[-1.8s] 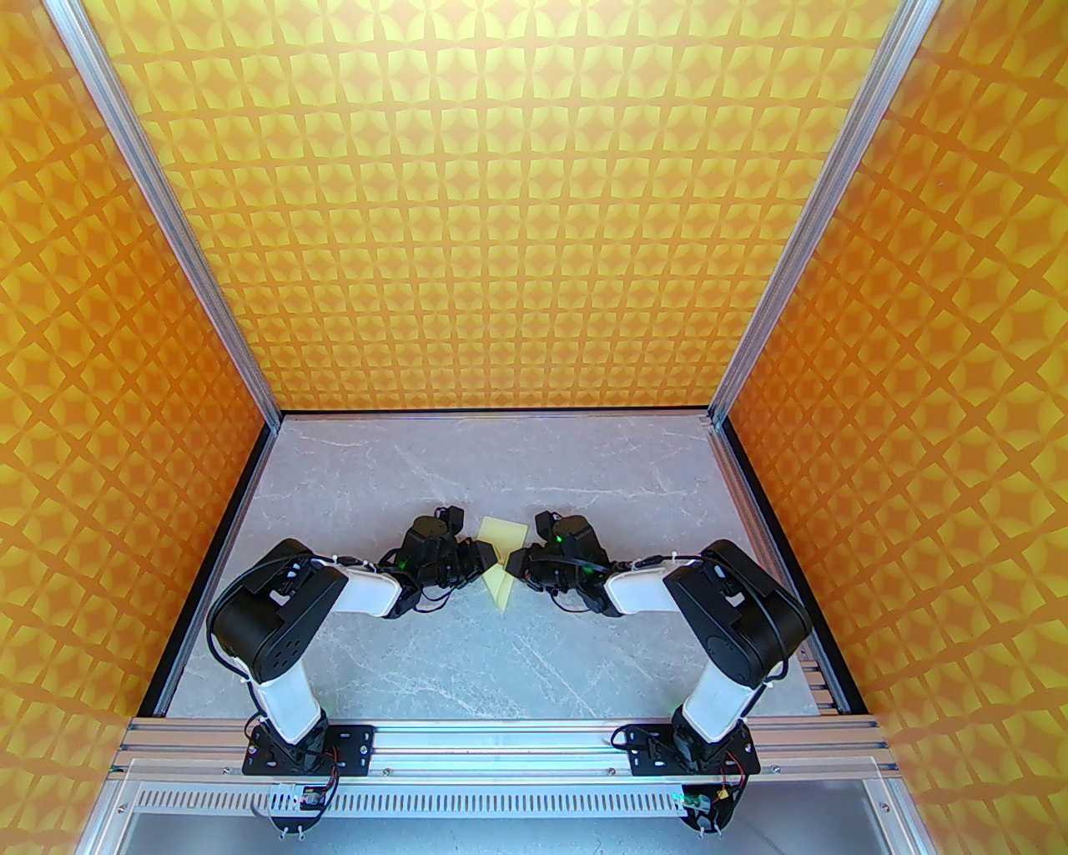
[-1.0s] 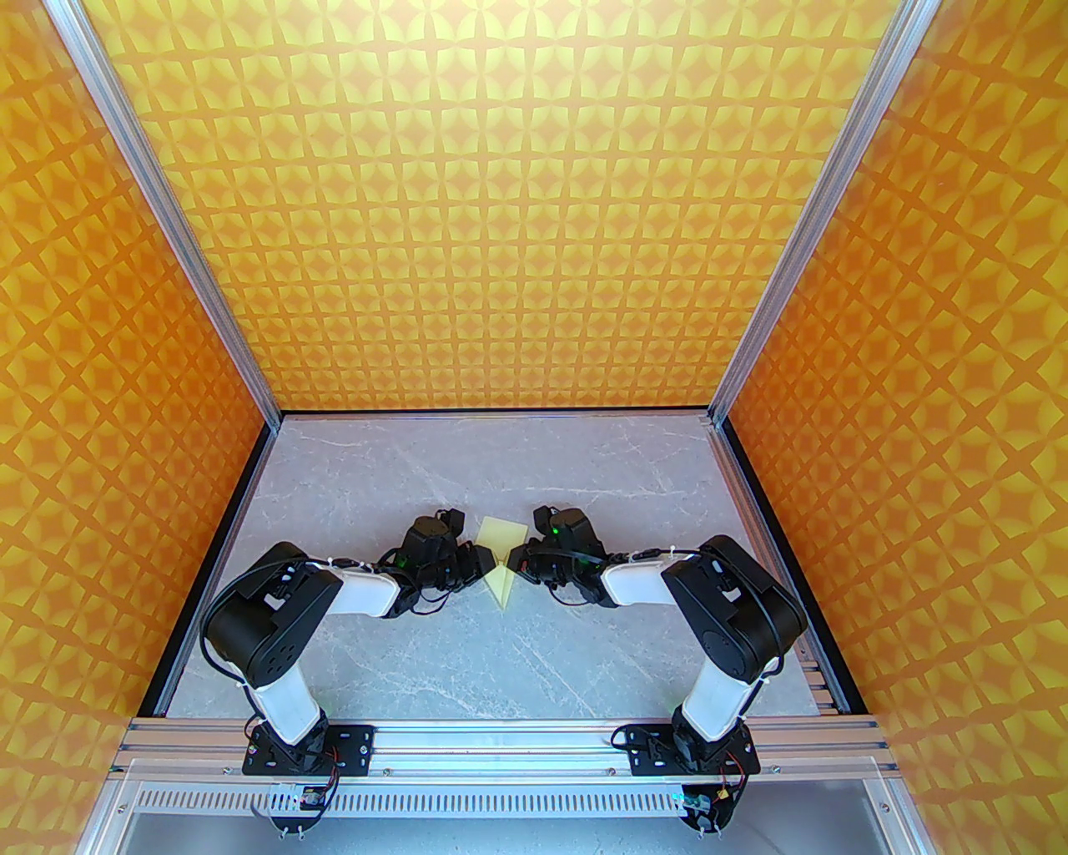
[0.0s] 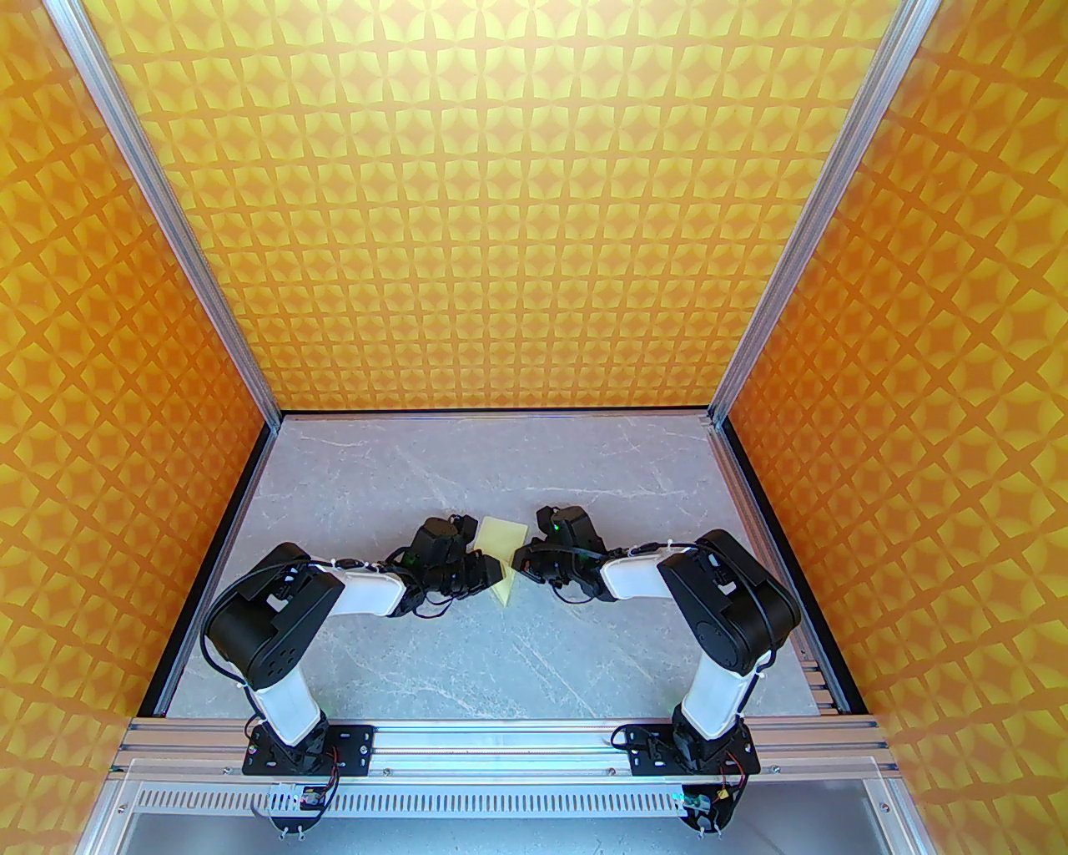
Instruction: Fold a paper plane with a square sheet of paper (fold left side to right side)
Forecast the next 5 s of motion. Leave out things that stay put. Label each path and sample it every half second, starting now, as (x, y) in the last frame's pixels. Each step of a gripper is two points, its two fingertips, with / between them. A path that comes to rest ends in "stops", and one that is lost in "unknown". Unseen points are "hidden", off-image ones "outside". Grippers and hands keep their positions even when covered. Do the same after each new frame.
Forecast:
left gripper: (502, 574)/(501, 579) (505, 580)/(503, 586) (507, 586)/(505, 592) (509, 591)/(507, 598) (509, 592)/(507, 599) (509, 593)/(507, 600) (509, 598)/(507, 604) (508, 601)/(506, 607) (508, 595)/(506, 602) (509, 588)/(507, 594) (507, 566)/(505, 573)

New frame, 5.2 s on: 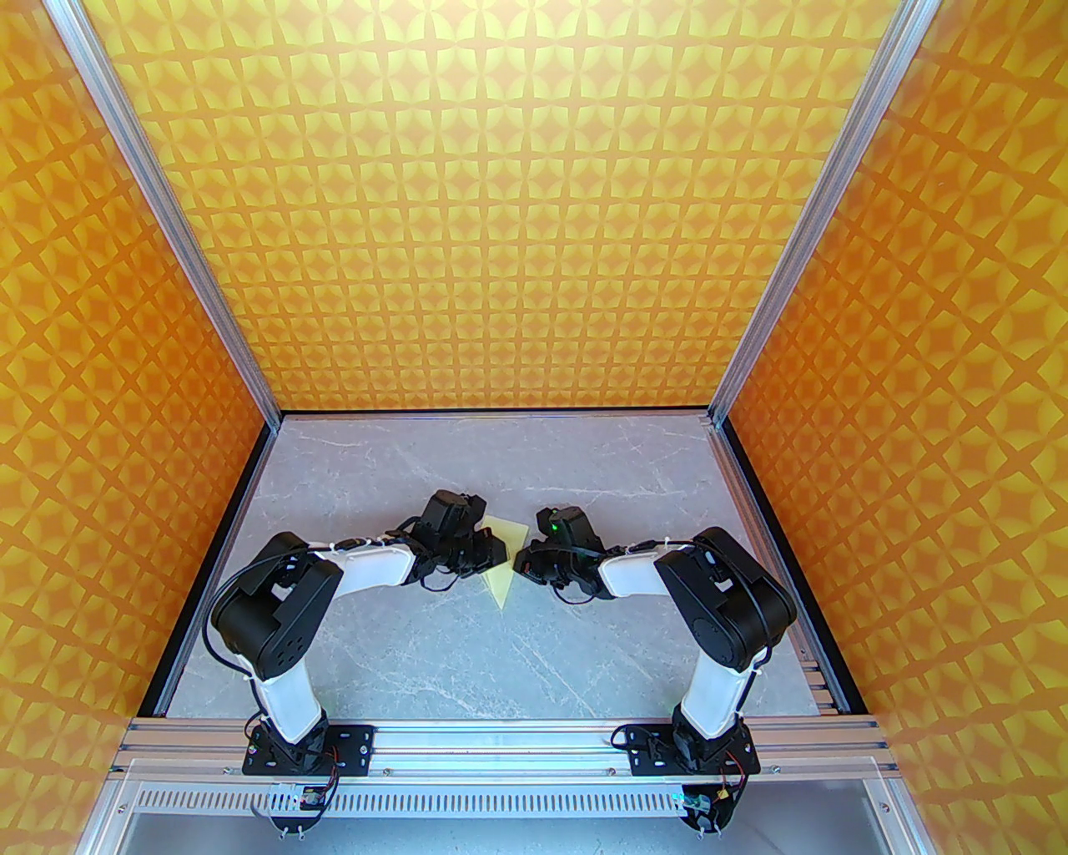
right gripper: (514, 566)/(516, 571) (512, 566)/(514, 571) (512, 564)/(514, 569) (512, 564)/(514, 569) (512, 564)/(514, 569) (510, 566)/(512, 571) (500, 572)/(501, 578) (489, 578)/(491, 585) (488, 584)/(490, 591) (494, 592)/(495, 599) (506, 608)/(508, 615)

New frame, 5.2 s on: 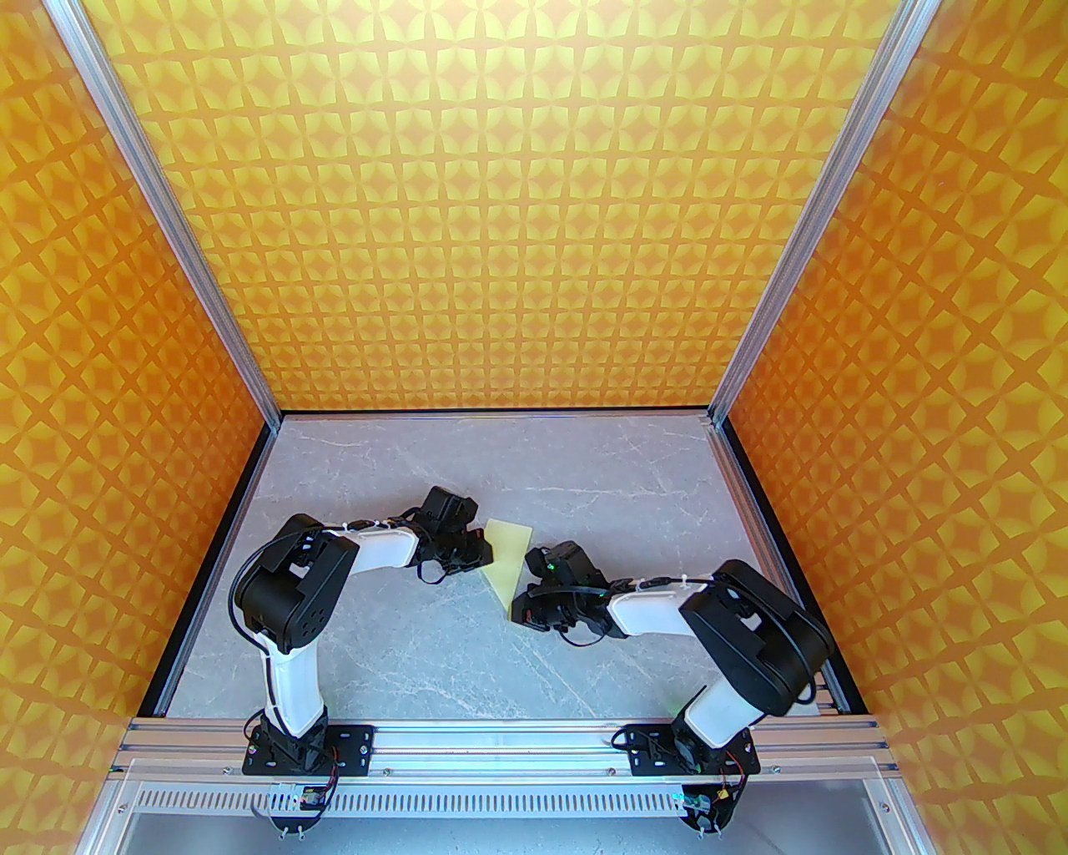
left gripper: (492, 556)/(491, 563) (490, 554)/(489, 561) (489, 552)/(487, 559) (483, 548)/(482, 555) (474, 538)/(473, 545) (481, 541)/(480, 548) (489, 551)/(487, 557) stops
right gripper: (511, 615)/(512, 621) (506, 606)/(508, 612) (502, 597)/(504, 603) (499, 590)/(501, 597) (502, 580)/(504, 587) (507, 564)/(508, 570) (511, 570)/(512, 576) stops

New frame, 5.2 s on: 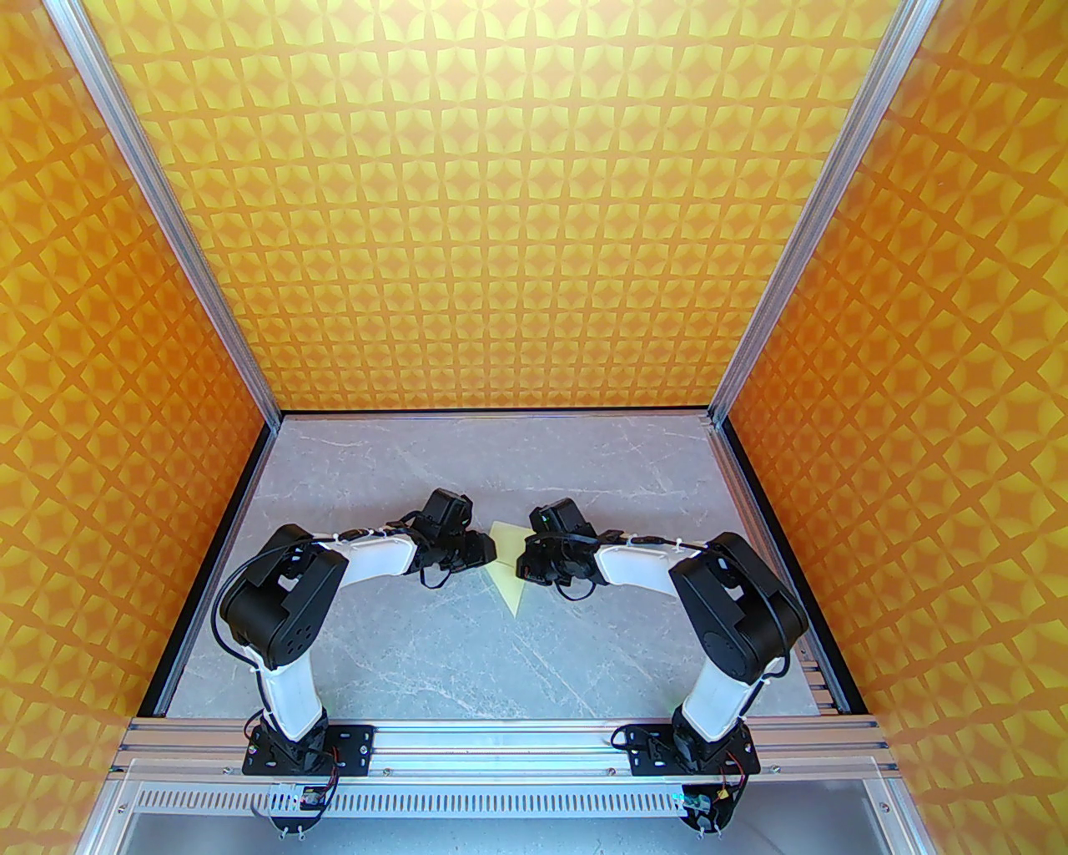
right gripper: (516, 571)/(517, 578) (516, 573)/(517, 579) (516, 573)/(517, 579) (506, 578)/(508, 584) (497, 583)/(499, 590) (502, 593)/(504, 599) (507, 602)/(509, 609) (517, 593)/(519, 600) (518, 584)/(520, 591) (516, 574)/(517, 581) (516, 574)/(517, 581)

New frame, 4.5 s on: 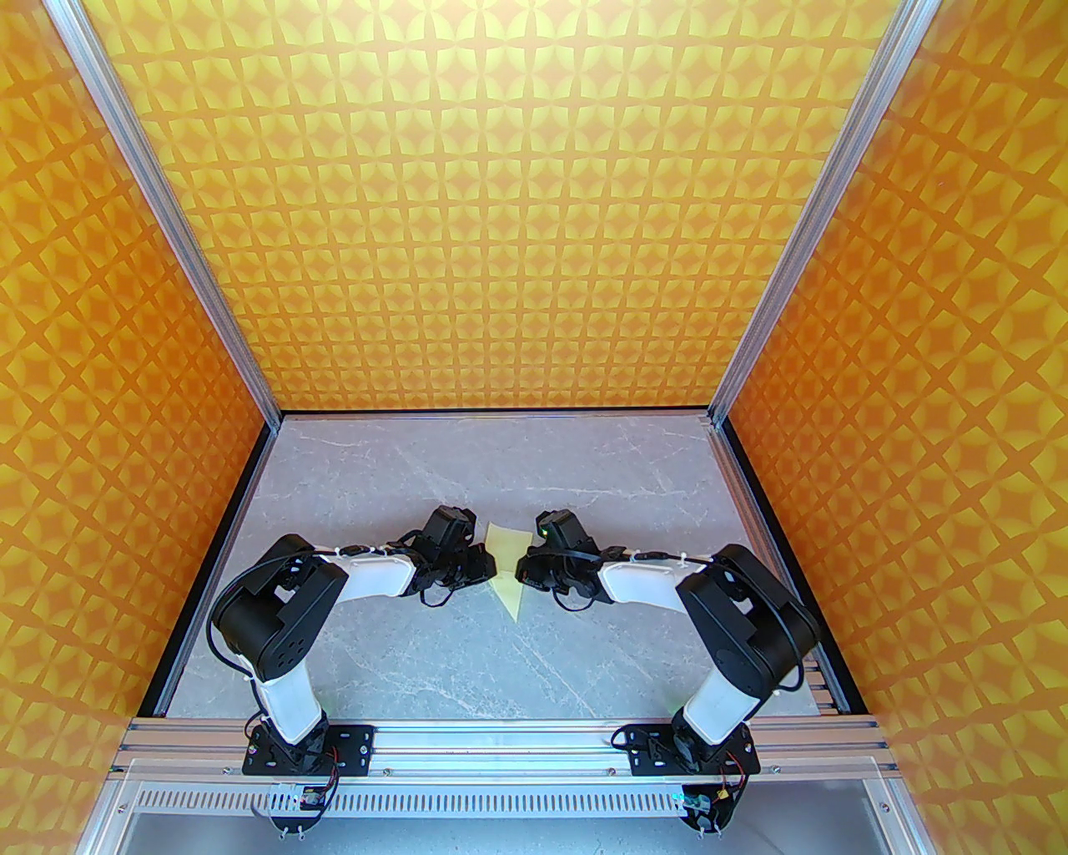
left gripper: (496, 569)/(494, 576) (499, 566)/(497, 573) (511, 571)/(509, 578) (510, 567)/(508, 574) (508, 563)/(507, 570) (507, 559)/(506, 566) (514, 558)/(513, 565) (515, 569)/(513, 576) (513, 584)/(511, 591) stops

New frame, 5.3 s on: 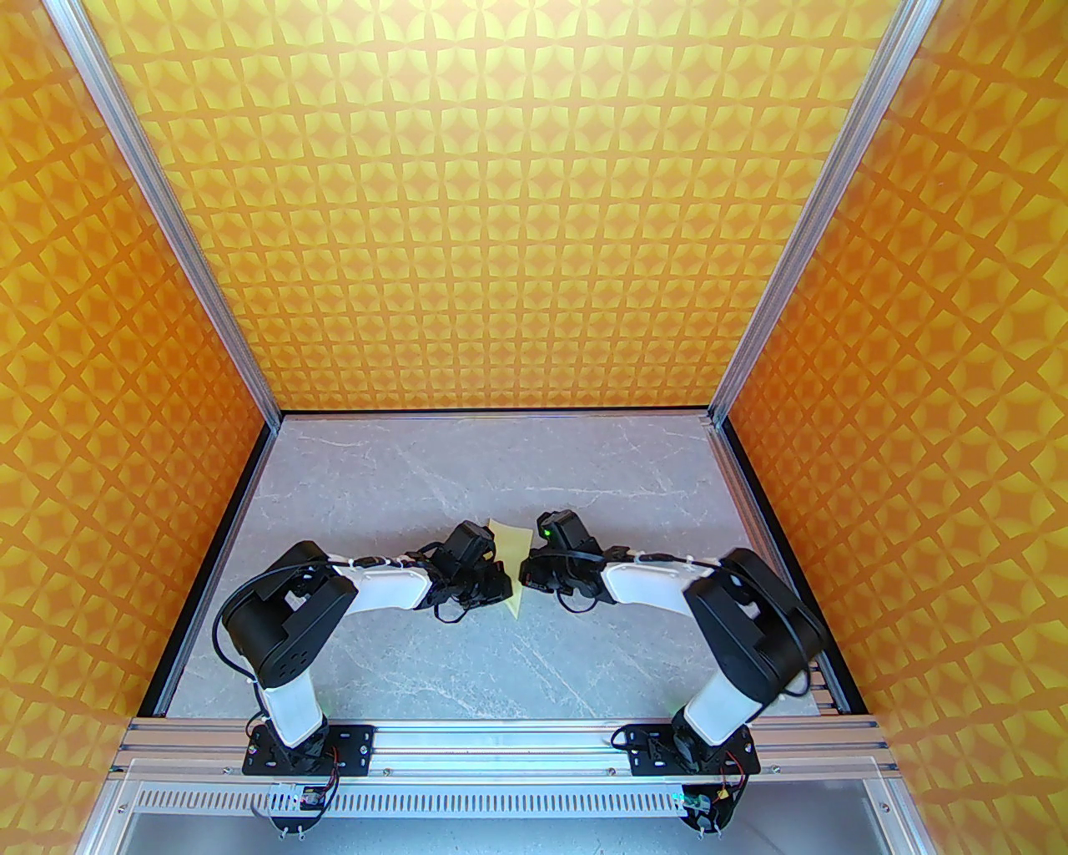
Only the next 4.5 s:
right gripper: (519, 576)/(521, 583) (518, 597)/(520, 604) (515, 606)/(516, 612) (514, 606)/(516, 613) (522, 598)/(524, 605) (523, 581)/(524, 588) (521, 577)/(522, 583) stops

